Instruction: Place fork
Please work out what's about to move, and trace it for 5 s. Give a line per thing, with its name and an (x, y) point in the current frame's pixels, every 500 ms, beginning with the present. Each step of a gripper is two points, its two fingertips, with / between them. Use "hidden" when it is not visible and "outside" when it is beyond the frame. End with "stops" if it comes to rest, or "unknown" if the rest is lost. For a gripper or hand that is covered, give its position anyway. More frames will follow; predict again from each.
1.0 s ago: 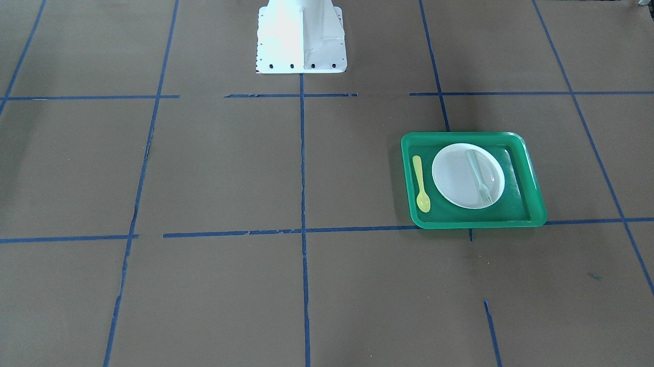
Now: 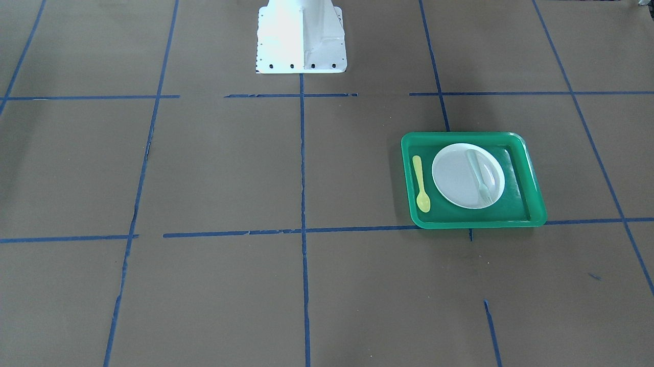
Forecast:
pale green plastic fork: (479, 177) (479, 177) (479, 177) (479, 177) (479, 177) (480, 178) (480, 178) (492, 179) (508, 180) (520, 180) (516, 180)
black robot gripper: outside outside outside (471, 168)/(505, 167) (463, 169)/(494, 169) (467, 167)/(488, 167) (470, 165)/(483, 165) (483, 165)/(493, 165) (500, 167)/(511, 167) (519, 167)/(533, 168) (543, 161)/(574, 164)

